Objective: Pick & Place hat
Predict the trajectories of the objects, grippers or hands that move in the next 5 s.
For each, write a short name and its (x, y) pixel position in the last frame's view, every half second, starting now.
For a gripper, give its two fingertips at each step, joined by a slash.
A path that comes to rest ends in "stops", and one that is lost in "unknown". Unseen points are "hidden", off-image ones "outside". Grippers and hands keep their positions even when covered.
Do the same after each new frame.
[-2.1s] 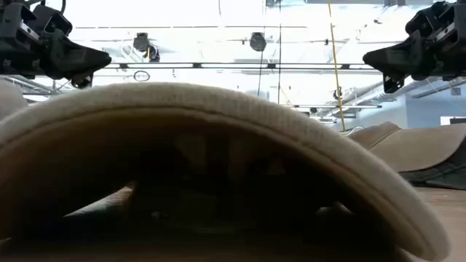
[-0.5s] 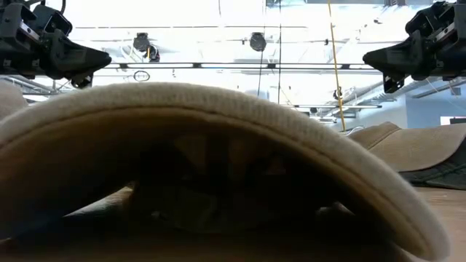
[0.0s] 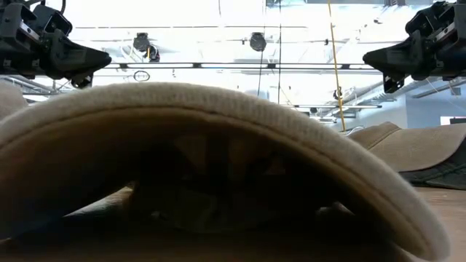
tan baseball cap: (406, 148) (406, 148) (406, 148) (406, 148) (406, 148) (406, 148) (406, 148) (406, 149) (388, 139) (342, 114) (297, 89)
right gripper: (363, 57)/(364, 60) (363, 44)/(363, 47) (347, 53)/(349, 56) (332, 63)/(335, 65) (330, 80)/(333, 82) (346, 111)/(349, 111) (352, 138)/(355, 136) (345, 149)/(348, 146) (335, 130)/(337, 131) (318, 92)/(320, 93) (301, 54)/(303, 56)

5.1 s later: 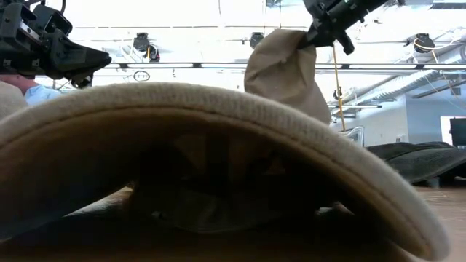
tan baseball cap: (288, 84) (293, 95) (303, 114) (310, 125) (313, 128) (315, 130) stops
left gripper: (110, 57)/(110, 60) (110, 57)/(110, 60) (110, 57)/(110, 60) (110, 57)/(110, 60) (110, 57)/(110, 60) (110, 57)/(110, 60) (110, 57)/(110, 60) (110, 56)/(110, 59) (117, 51)/(117, 54) (124, 57)/(126, 57) (100, 78)/(112, 76)
right gripper: (297, 47)/(299, 49) (306, 61)/(308, 63) (316, 91)/(318, 93) (321, 106)/(325, 108) (319, 95)/(325, 101) (316, 84)/(325, 94) (302, 65)/(304, 68) (304, 72)/(307, 75) (334, 116)/(339, 119) (352, 128)/(356, 131) (356, 118)/(360, 121)

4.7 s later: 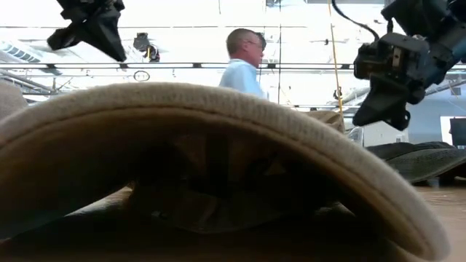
dark grey baseball cap: hidden hidden hidden hidden hidden hidden hidden hidden (214, 93) (212, 75) (210, 64)
left gripper: (122, 60)/(125, 59) (86, 90)/(103, 87) (91, 102)/(113, 97) (96, 115)/(124, 107) (101, 126)/(129, 117) (133, 120)/(148, 115) (153, 115)/(158, 113) (171, 103)/(174, 102) (187, 77)/(189, 76) (191, 42)/(193, 41) (192, 30)/(195, 28)
right gripper: (353, 122)/(357, 125) (358, 115)/(362, 119) (354, 115)/(358, 119) (350, 115)/(353, 119) (347, 114)/(351, 118) (347, 114)/(351, 118) (347, 114)/(351, 118) (346, 114)/(350, 118) (346, 114)/(349, 118) (345, 114)/(348, 118) (342, 111)/(345, 115)

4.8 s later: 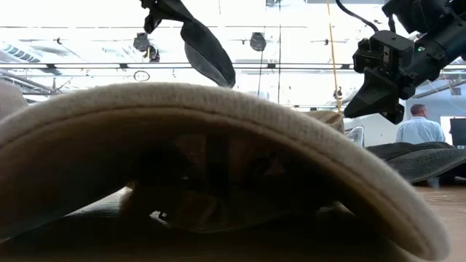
dark grey baseball cap: (209, 56) (211, 75) (209, 87) hidden hidden hidden hidden hidden hidden hidden hidden
left gripper: (191, 20)/(193, 19) (195, 43)/(197, 42) (197, 59)/(199, 58) (187, 83)/(189, 82) (173, 105)/(176, 104) (164, 108)/(175, 106) (159, 92)/(176, 89) (166, 41)/(169, 39) (170, 32)/(174, 29) (128, 66)/(135, 63) (100, 84)/(107, 80)
right gripper: (344, 114)/(347, 117) (338, 108)/(342, 112) (335, 106)/(338, 110) (332, 104)/(335, 107) (330, 101)/(333, 105) (330, 101)/(333, 105) (330, 101)/(332, 105) (328, 101)/(331, 105) (328, 100)/(331, 104) (322, 83)/(324, 87) (301, 81)/(304, 84)

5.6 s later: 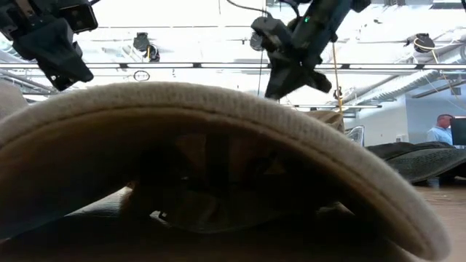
beige cap with curved brim: (215, 169) (215, 169) (215, 169) (215, 169) (226, 139) (231, 124) stops
left gripper: (88, 82)/(92, 78) (98, 84)/(102, 80) (106, 86)/(110, 82) (111, 86)/(115, 82) outside outside outside outside outside outside outside
right gripper: (266, 97)/(272, 99) (255, 124)/(268, 128) (250, 134)/(266, 139) (255, 146)/(271, 150) outside outside outside outside outside outside outside

